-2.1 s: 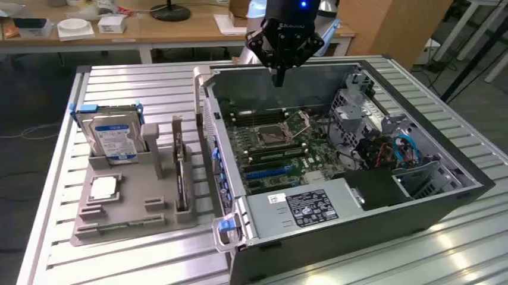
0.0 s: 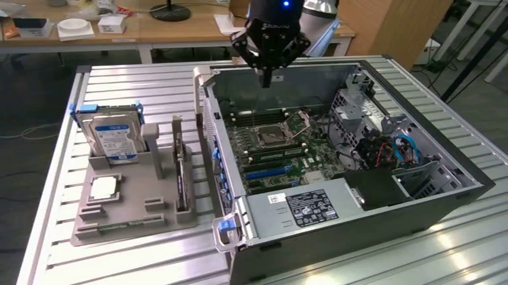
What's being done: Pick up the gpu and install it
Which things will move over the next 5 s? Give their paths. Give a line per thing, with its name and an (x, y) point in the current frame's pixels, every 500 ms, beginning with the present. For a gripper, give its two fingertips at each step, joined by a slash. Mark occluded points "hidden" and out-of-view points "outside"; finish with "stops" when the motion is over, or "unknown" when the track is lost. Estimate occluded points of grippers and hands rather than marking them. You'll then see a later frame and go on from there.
gripper: (264, 85)/(264, 85) (252, 86)/(252, 86) (240, 87)/(240, 87) (229, 89)/(225, 89) (221, 90)/(208, 90) (209, 91)/(193, 92) (195, 92)/(179, 93) (182, 93)/(166, 94) stops

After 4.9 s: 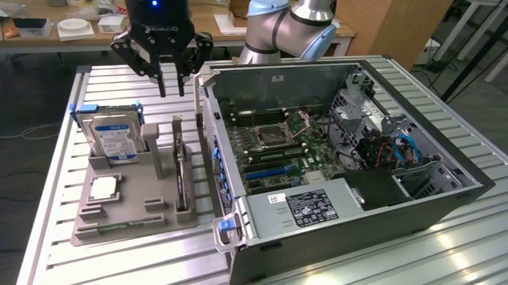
gripper: (182, 93)/(165, 94) (182, 96)/(166, 97) (182, 101)/(166, 101) (183, 109)/(167, 110) (184, 121)/(168, 122) (186, 131)/(169, 132) (186, 135)/(170, 136) (186, 138)/(170, 140) (187, 142)/(171, 144) (187, 147)/(172, 150) (188, 152)/(172, 154)

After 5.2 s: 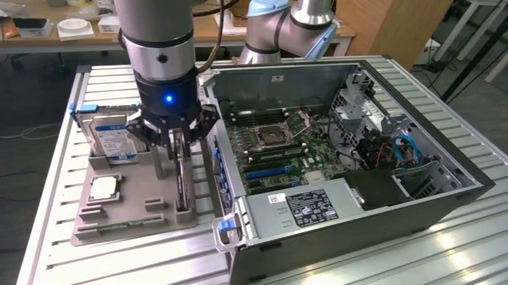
gripper: (188, 154)/(173, 156) (188, 159)/(173, 161) (188, 163)/(173, 165) (185, 167)/(170, 169) (186, 170)/(171, 172) (189, 172)/(174, 174) (189, 175)/(174, 177) (188, 178)/(174, 180) (188, 180)/(174, 183) stops

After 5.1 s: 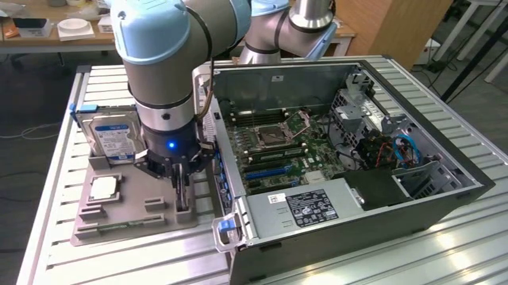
graphics card: (180, 171) (179, 168) (178, 165) stops
gripper: (186, 182)/(177, 184) (186, 182)/(177, 183) (186, 175)/(176, 177) stops

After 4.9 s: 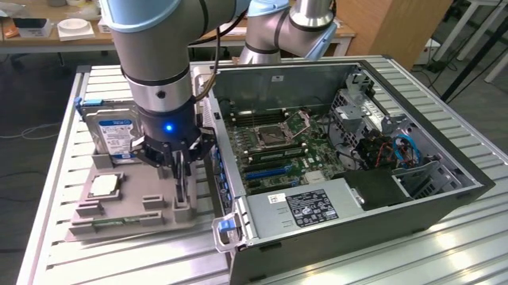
graphics card: (179, 163) (180, 163) (181, 163) (179, 160) (177, 156) (175, 154) (173, 149) (172, 143) (171, 137) (171, 132) (170, 124)
gripper: (188, 172)/(177, 174) (188, 172)/(178, 174) (188, 172)/(178, 174) (187, 168)/(177, 170) (185, 162)/(174, 164) (184, 162)/(173, 164) (183, 156)/(172, 158) (182, 149)/(171, 151) (181, 142)/(170, 144) (180, 135)/(169, 137) (179, 128)/(167, 130)

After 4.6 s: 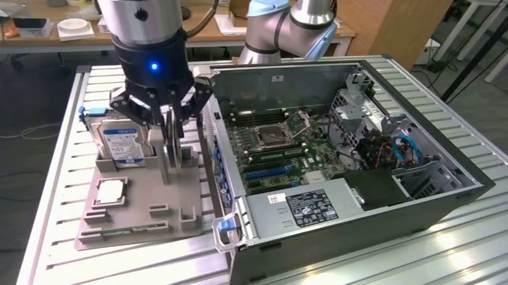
graphics card: (171, 131) (170, 122) (168, 113) (175, 110) (184, 107) (197, 103) (210, 100) (224, 100) (238, 100) (252, 100) (266, 101)
gripper: (180, 134)/(168, 136) (179, 126)/(167, 128) (178, 117)/(165, 119) (179, 112)/(166, 114) (193, 111)/(181, 113) (206, 106)/(194, 108) (217, 101)/(205, 103) (231, 101)/(220, 102) (244, 101)/(233, 102) (256, 100)/(245, 102) (268, 100)/(258, 102)

